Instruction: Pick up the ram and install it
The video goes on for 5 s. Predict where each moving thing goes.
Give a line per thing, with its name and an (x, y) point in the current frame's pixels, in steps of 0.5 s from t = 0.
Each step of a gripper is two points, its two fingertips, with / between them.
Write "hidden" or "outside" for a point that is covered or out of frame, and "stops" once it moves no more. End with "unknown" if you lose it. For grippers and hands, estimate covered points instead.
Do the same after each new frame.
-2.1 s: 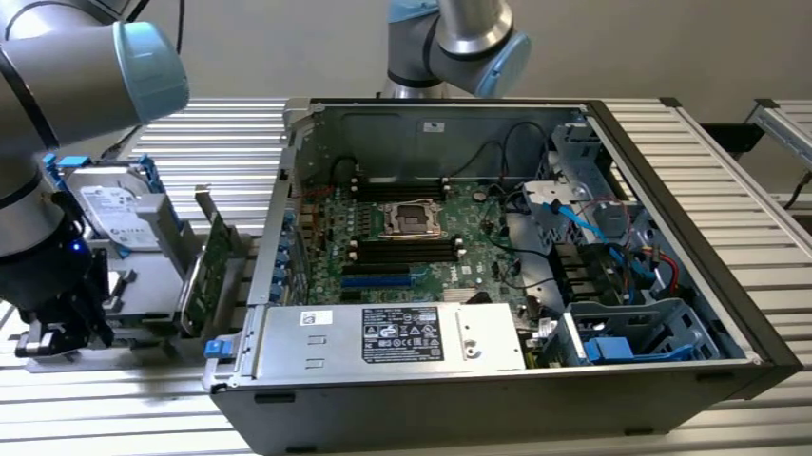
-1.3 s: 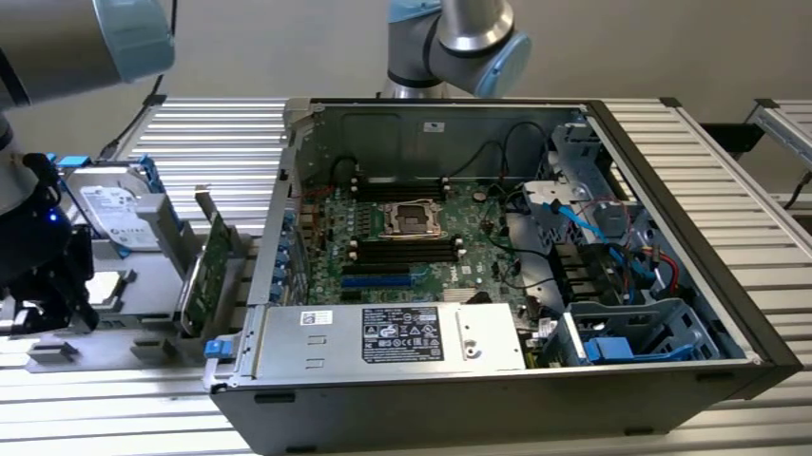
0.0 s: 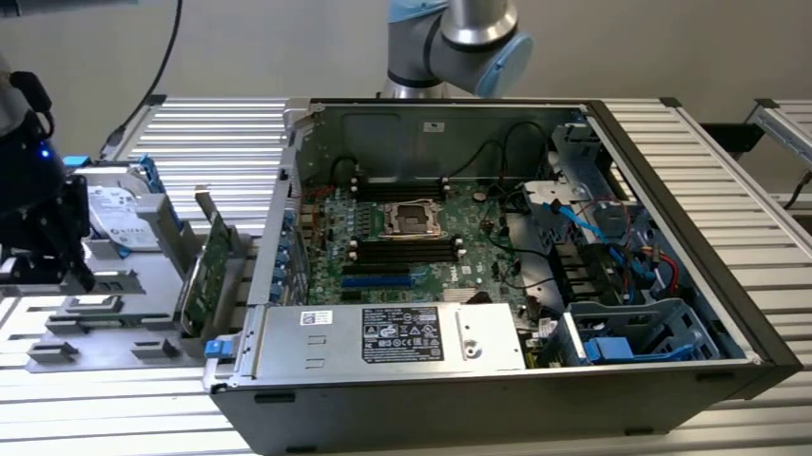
green RAM stick: (71, 284) (70, 270) (75, 256) (86, 244) (104, 235) (126, 227) (149, 220) (172, 213) (195, 206) (219, 199) (242, 195)
gripper: (80, 289)/(78, 292) (84, 274)/(83, 278) (89, 260)/(87, 263) (97, 247)/(95, 251) (118, 239)/(116, 242) (141, 231)/(140, 234) (165, 222)/(163, 225) (188, 214)/(187, 217) (211, 207)/(210, 210) (234, 201)/(233, 204) (258, 196)/(257, 199)

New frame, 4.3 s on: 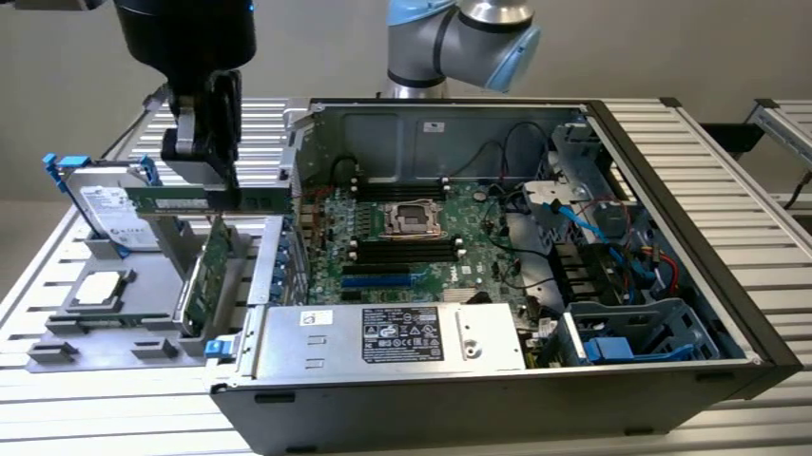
green RAM stick: (209, 201) (233, 197) (256, 192) (278, 186) (296, 180) (315, 173) (334, 166) (353, 159) (372, 152) (387, 147) (401, 148)
gripper: (225, 203)/(224, 206) (248, 197)/(248, 200) (272, 193)/(272, 196) (292, 189)/(292, 192) (310, 183)/(310, 186) (327, 176)/(327, 178) (345, 168)/(345, 170) (363, 160)/(364, 162) (381, 153)/(382, 155) (397, 148)/(397, 150) (411, 148)/(412, 150)

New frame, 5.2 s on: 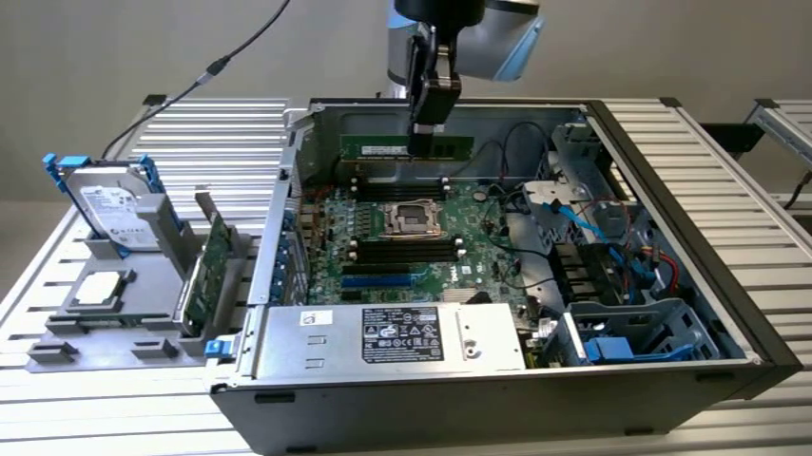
green RAM stick: (406, 148) (409, 150) (411, 152) (411, 156) (411, 160) (411, 164) (411, 168) (411, 174) (410, 180) (410, 186) (410, 192)
gripper: (415, 149)/(416, 151) (419, 150)/(420, 152) (420, 153)/(421, 154) (420, 158)/(421, 160) (420, 163)/(420, 165) (419, 164)/(420, 166) (420, 168)/(420, 171) (420, 174)/(421, 177) (420, 180)/(421, 182) (420, 186)/(420, 188) (419, 191)/(420, 193)

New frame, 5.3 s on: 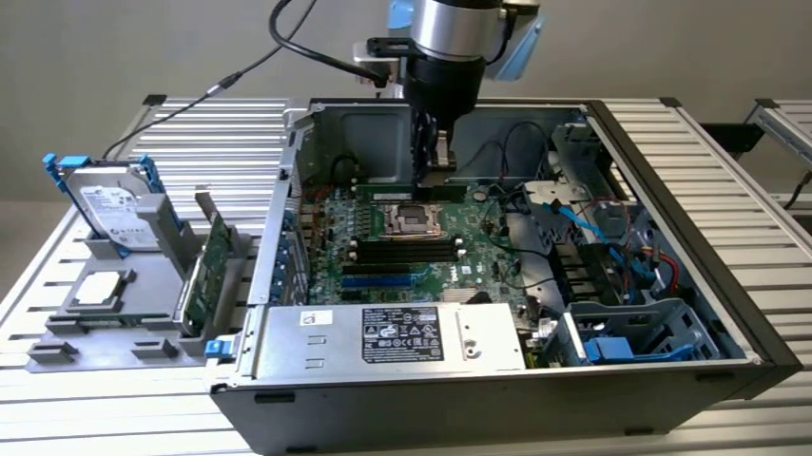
green RAM stick: (410, 195) (410, 201) (410, 206) (410, 212) (410, 218) (410, 223) (409, 228) (409, 232) stops
gripper: (419, 195)/(419, 197) (418, 201)/(419, 203) (418, 207)/(418, 209) (417, 212)/(418, 214) (417, 217)/(418, 219) (417, 222)/(417, 224) (417, 228)/(417, 230) (417, 231)/(417, 233) stops

